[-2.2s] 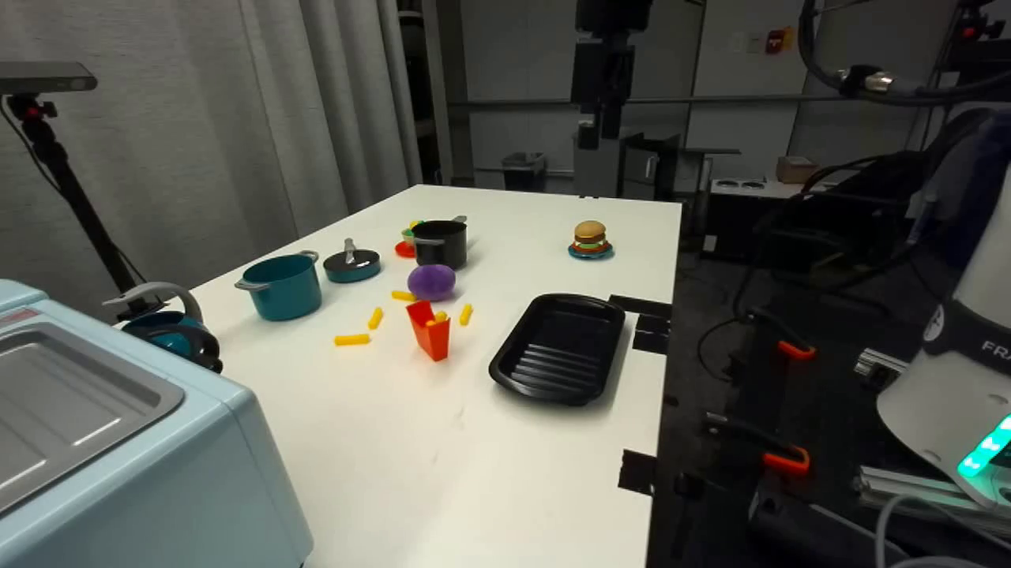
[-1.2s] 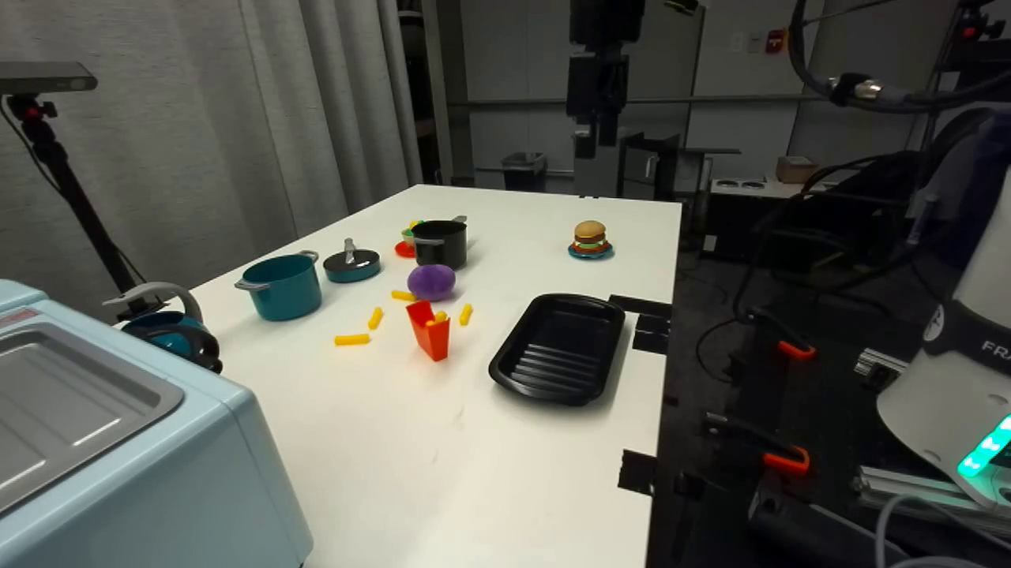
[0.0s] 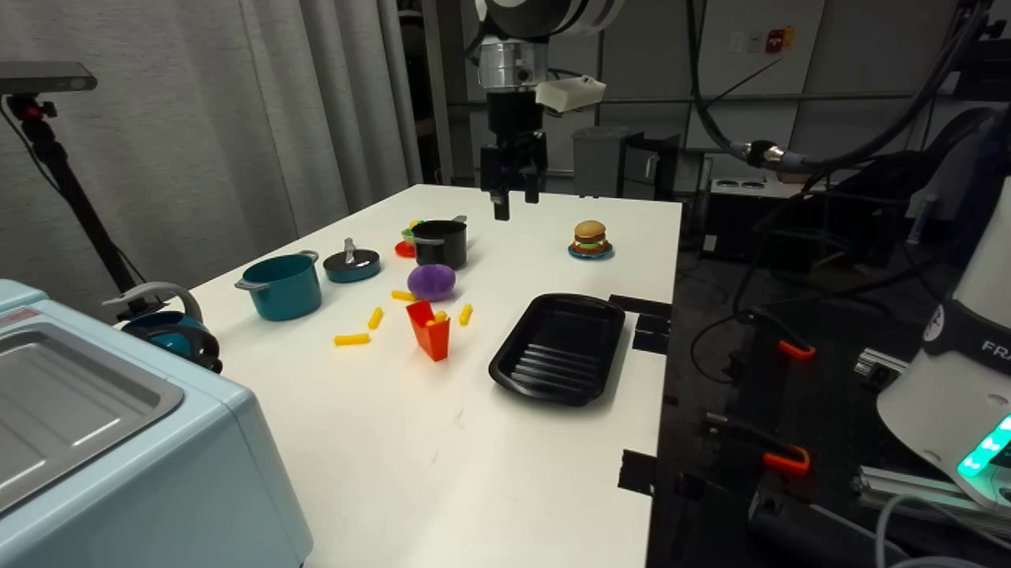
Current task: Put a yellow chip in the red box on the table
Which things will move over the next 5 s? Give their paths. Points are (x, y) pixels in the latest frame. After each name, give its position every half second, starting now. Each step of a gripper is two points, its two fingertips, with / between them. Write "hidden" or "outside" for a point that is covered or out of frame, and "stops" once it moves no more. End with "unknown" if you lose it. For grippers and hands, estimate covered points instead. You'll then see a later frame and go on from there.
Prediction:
gripper: (531, 201)/(504, 218) (527, 202)/(500, 218) (518, 222)/(489, 240) (503, 242)/(467, 259) (498, 255)/(458, 271) (494, 277)/(452, 291) (488, 291)/(445, 305) (490, 298)/(446, 311) (487, 305)/(452, 316) (469, 308)/(460, 310) (457, 299)/(450, 300)

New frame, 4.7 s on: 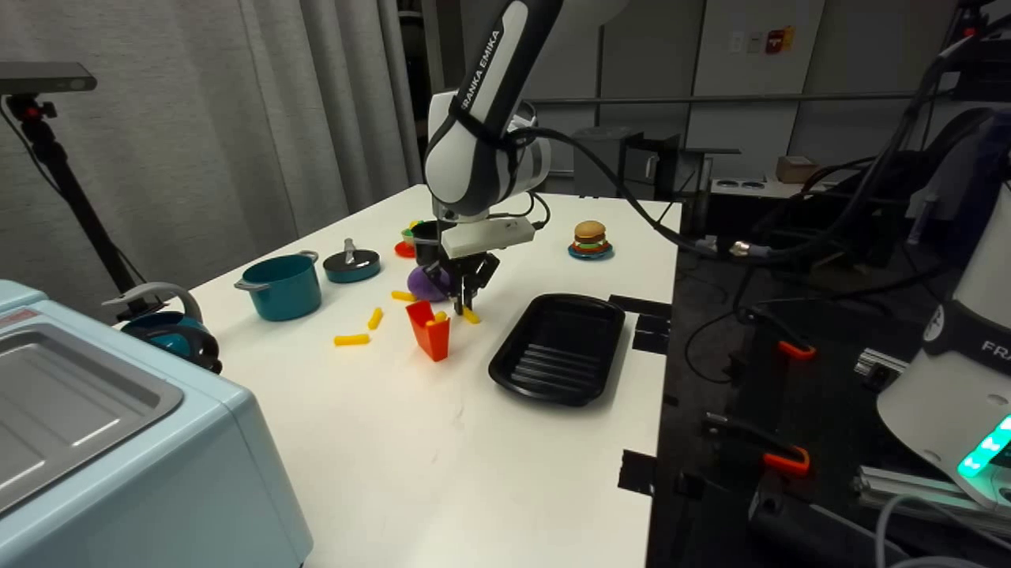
yellow chip: (469, 316) (445, 302) (421, 288) (400, 285) (399, 296) (409, 295) (417, 294) (420, 296) (422, 297) (426, 310) (431, 325)
gripper: (467, 308)/(460, 310) (442, 279)/(435, 281) (409, 261)/(402, 263) (393, 275)/(385, 278) (389, 289)/(381, 292) (398, 284)/(391, 288) (405, 283)/(399, 287) (410, 286)/(403, 290) (410, 288)/(403, 291) (416, 285)/(398, 296) (428, 274)/(387, 298)

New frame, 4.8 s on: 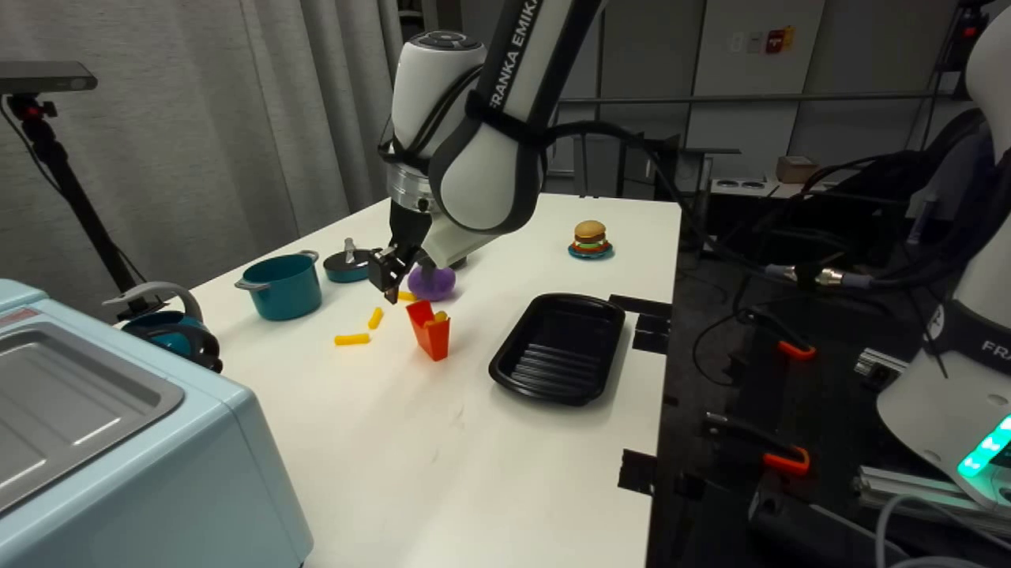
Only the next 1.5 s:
gripper: (423, 279)/(391, 298) (427, 270)/(384, 295) (428, 260)/(384, 283) (429, 259)/(385, 282)

